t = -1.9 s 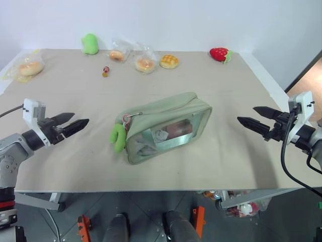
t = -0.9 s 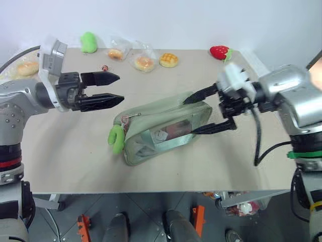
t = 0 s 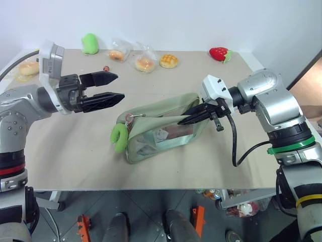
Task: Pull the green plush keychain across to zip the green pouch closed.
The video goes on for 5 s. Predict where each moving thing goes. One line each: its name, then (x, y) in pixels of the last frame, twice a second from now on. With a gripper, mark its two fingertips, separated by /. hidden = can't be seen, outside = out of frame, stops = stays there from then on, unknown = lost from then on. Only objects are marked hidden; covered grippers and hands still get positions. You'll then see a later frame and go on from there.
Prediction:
green zip pouch with clear window: (163, 127) (177, 104) (169, 104) (165, 109) stops
green plush keychain: (119, 136) (133, 89) (125, 89) (120, 97) (121, 99) (121, 99) (121, 99) (121, 98) (121, 97) (121, 97) (127, 74)
left gripper: (125, 96)/(118, 76) (131, 104)/(129, 80) (120, 102)/(115, 83) (112, 110)/(107, 93) (112, 118)/(104, 106) (111, 118)/(104, 108) (111, 116)/(103, 107) (115, 111)/(108, 104) (117, 107)/(112, 102) (119, 102)/(116, 101) (124, 78)/(121, 76)
right gripper: (177, 124)/(180, 116) (186, 95)/(192, 86) (176, 95)/(183, 86) (169, 107)/(171, 93) (197, 99)/(200, 84) (203, 104)/(208, 90) (200, 114)/(208, 101) (199, 111)/(207, 102) stops

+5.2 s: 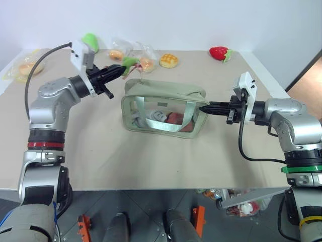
green plush keychain: (130, 65) (164, 72) (155, 79) (148, 81) stops
left gripper: (126, 68)/(123, 66) (158, 74)/(155, 70) (134, 79)/(130, 72) (111, 87)/(105, 79) (122, 106)/(117, 99) (130, 104)/(124, 99) (130, 103)/(125, 100) stops
right gripper: (199, 108)/(205, 103) (199, 111)/(206, 106) (198, 111)/(205, 106) (198, 110)/(204, 105) (198, 111)/(204, 106) (198, 111)/(205, 106) (200, 109)/(206, 100) (187, 101)/(194, 84) (160, 93)/(166, 71) (150, 97)/(153, 71) (152, 93)/(155, 64)

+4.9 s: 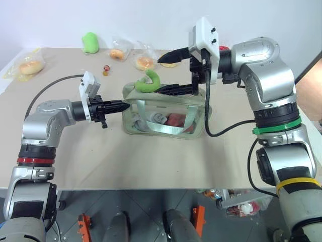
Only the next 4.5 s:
green plush keychain: (149, 82) (149, 82) (146, 82) (152, 79) (179, 84) (207, 89) (222, 98) (217, 108) (212, 118) (210, 123)
left gripper: (130, 105)/(126, 102) (131, 106)/(126, 102) (131, 106)/(126, 102) (131, 105)/(126, 102) (131, 106)/(127, 103) (132, 107)/(127, 104) (133, 107)/(128, 104) (133, 109)/(127, 103) (134, 112)/(126, 103) (129, 113)/(122, 103)
right gripper: (154, 91)/(157, 62) (144, 100)/(146, 75) (142, 91)/(143, 82) (148, 84)/(150, 78) (177, 88)/(179, 83) (206, 93)/(207, 87) (223, 100)/(224, 95) (222, 105)/(226, 97) (222, 110)/(228, 99) (227, 113)/(234, 100)

